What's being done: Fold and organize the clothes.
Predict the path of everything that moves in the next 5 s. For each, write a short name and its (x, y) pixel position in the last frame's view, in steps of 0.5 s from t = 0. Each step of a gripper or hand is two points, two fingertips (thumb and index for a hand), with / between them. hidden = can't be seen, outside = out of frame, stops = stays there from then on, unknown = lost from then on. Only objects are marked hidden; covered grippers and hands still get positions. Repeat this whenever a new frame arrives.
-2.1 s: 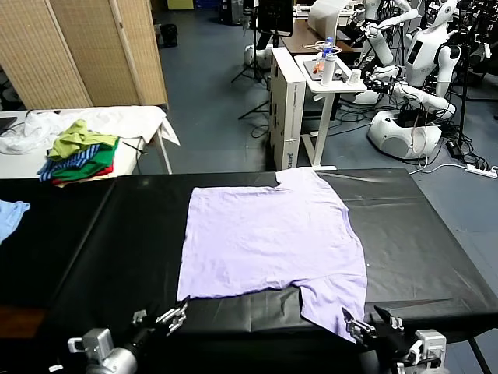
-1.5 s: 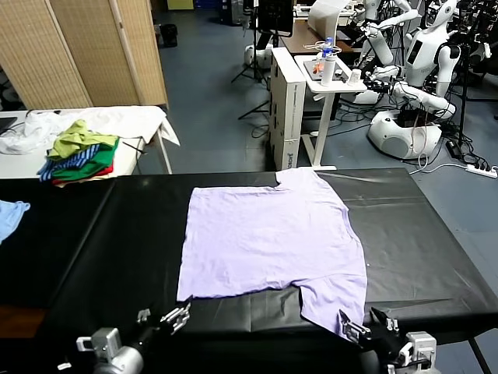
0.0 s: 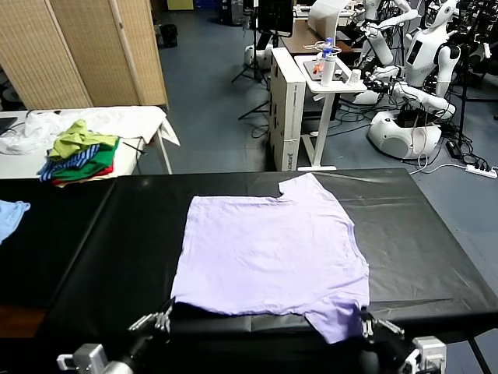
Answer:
lavender T-shirt: (275, 256) (272, 242) (272, 234) (272, 232) (273, 231) (273, 231) (274, 231) (271, 237) (264, 250) (258, 260) (257, 262)
robot's left gripper: (177, 294)/(180, 294) (174, 267)/(177, 266) (181, 259)/(183, 259) (186, 247)/(188, 247) (189, 246)/(191, 246) (179, 262)/(207, 262) (178, 270)/(205, 269) (188, 273)/(191, 273) (174, 294)/(177, 294) (159, 312)/(170, 311) (144, 296)/(176, 293)
robot's right gripper: (347, 278)/(344, 278) (346, 251)/(344, 251) (343, 237)/(341, 237) (349, 236)/(346, 236) (354, 242)/(336, 243) (370, 267)/(339, 269) (362, 272)/(344, 273) (358, 278)/(355, 279) (359, 301)/(356, 301) (365, 297)/(341, 301) (363, 253)/(331, 258)

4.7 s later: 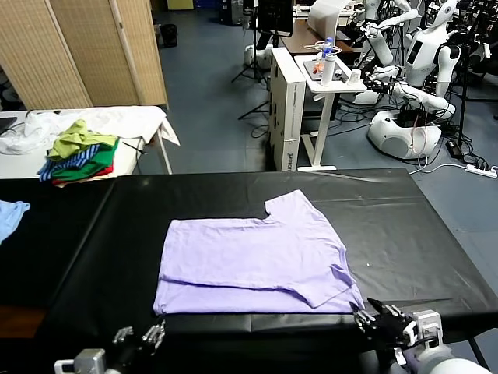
lavender T-shirt: (257, 262) (257, 262) (257, 262) (257, 262) (257, 262) (257, 261) (257, 260) (258, 264) (259, 269) (259, 274) (258, 278)
robot's left gripper: (143, 317)/(172, 315) (144, 273)/(175, 270) (158, 227)/(184, 223) (161, 216)/(186, 212) (163, 219)/(187, 216) (172, 220)/(184, 218) (177, 217)/(180, 216) (173, 214)/(176, 214) (165, 223)/(168, 223) (173, 245)/(176, 245) (164, 255)/(167, 255)
robot's right gripper: (369, 286)/(335, 291) (356, 233)/(327, 236) (336, 204)/(311, 207) (332, 198)/(307, 201) (325, 200)/(301, 203) (317, 202)/(305, 204) (312, 199)/(310, 200) (317, 196)/(315, 196) (327, 209)/(324, 209) (336, 239)/(333, 240) (337, 258)/(334, 259)

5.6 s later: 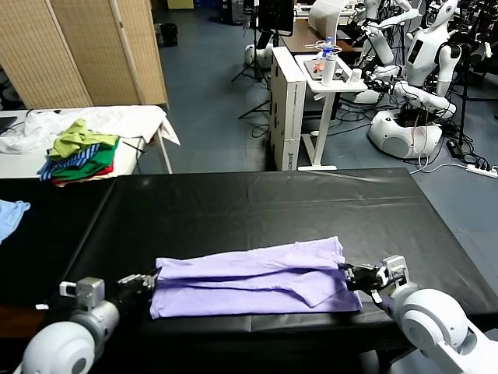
lavender T-shirt: (257, 282) (257, 282) (256, 283) (256, 283) (257, 280) (258, 277) (259, 275) (259, 275) (259, 275) (250, 274) (226, 273)
robot's left gripper: (163, 268)/(165, 268) (144, 286)/(169, 288) (137, 261)/(168, 259) (147, 259)/(176, 257) (154, 267)/(170, 265) (170, 258)/(172, 257) (169, 244)/(181, 244) (152, 256)/(181, 255) (158, 266)/(186, 263) (174, 268)/(183, 267) (160, 262)/(163, 262)
robot's right gripper: (336, 265)/(334, 266) (348, 252)/(319, 263) (353, 236)/(324, 241) (352, 237)/(324, 239) (338, 238)/(325, 239) (337, 238)/(334, 238) (345, 237)/(328, 237) (360, 231)/(331, 232) (362, 231)/(333, 232) (360, 229)/(331, 231) (362, 227)/(332, 228)

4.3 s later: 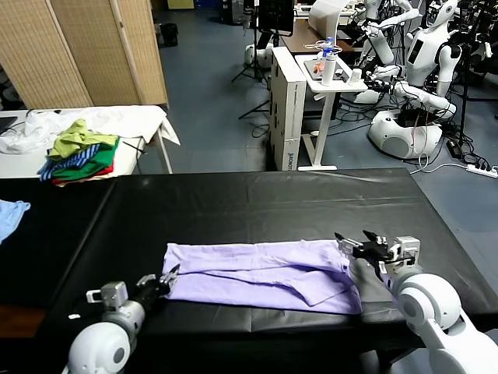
lavender T-shirt: (259, 275) (236, 273) (212, 272) (189, 270) (209, 270) (216, 270) (218, 271) (220, 272) (220, 272) stops
robot's left gripper: (166, 268)/(186, 266) (174, 267)/(177, 266) (122, 258)/(126, 259) (115, 252)/(119, 252) (192, 256)/(195, 256) (225, 260)/(228, 260) (233, 255)/(237, 255) (244, 262)/(252, 262) (232, 259)/(259, 256) (195, 251)/(224, 249) (188, 263)/(217, 260)
robot's right gripper: (361, 230)/(331, 232) (362, 228)/(332, 229) (359, 235)/(329, 237) (363, 240)/(333, 242) (366, 247)/(335, 249) (364, 249)/(333, 251) (364, 254)/(333, 256) (353, 251)/(324, 255) (325, 245)/(297, 252) (281, 237)/(255, 244) (260, 247)/(252, 249)

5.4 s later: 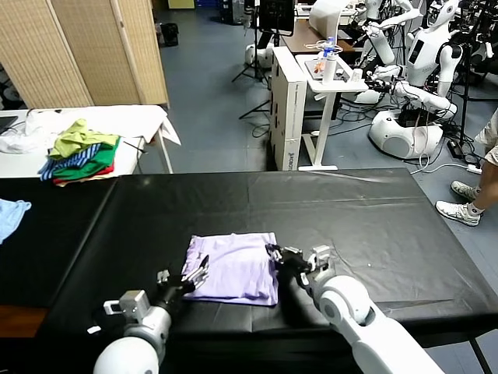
lavender T-shirt: (230, 269) (230, 269) (230, 269) (229, 269) (217, 267) (170, 263) (134, 253) (165, 258) (185, 260) (198, 261) (210, 262)
human hand on the left: outside outside outside outside outside outside outside (216, 43)/(237, 48) (206, 32)/(223, 36) (193, 18)/(207, 21) (179, 4)/(191, 6)
human hand on the right: outside outside outside outside outside outside outside (264, 44)/(247, 49) (247, 33)/(233, 37) (227, 18)/(214, 22) (206, 4)/(196, 6)
robot's left gripper: (183, 262)/(212, 259) (184, 247)/(211, 244) (179, 255)/(203, 250) (181, 262)/(202, 256) (191, 259)/(194, 258) (139, 248)/(143, 248) (84, 217)/(89, 217) (187, 241)/(190, 241) (225, 252)/(240, 249) (192, 249)/(221, 245) (168, 252)/(199, 248)
robot's right gripper: (265, 244)/(263, 245) (295, 230)/(269, 236) (319, 226)/(292, 232) (319, 227)/(291, 233) (317, 226)/(290, 232) (319, 228)/(291, 234) (319, 232)/(291, 238) (318, 238)/(290, 245) (307, 246)/(280, 251) (265, 261)/(240, 265) (242, 264)/(236, 265)

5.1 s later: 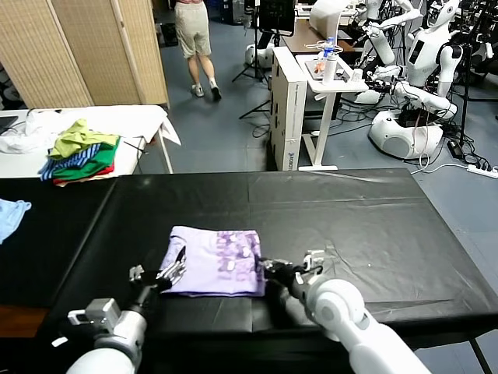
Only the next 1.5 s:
lavender T-shirt: (212, 263) (220, 261) (229, 259) (237, 258)
robot's left gripper: (163, 252)/(194, 248) (152, 253)/(184, 249) (150, 257)/(183, 255) (145, 274)/(179, 274)
robot's right gripper: (245, 261)/(242, 262) (280, 254)/(275, 256) (305, 233)/(278, 245) (333, 220)/(304, 231)

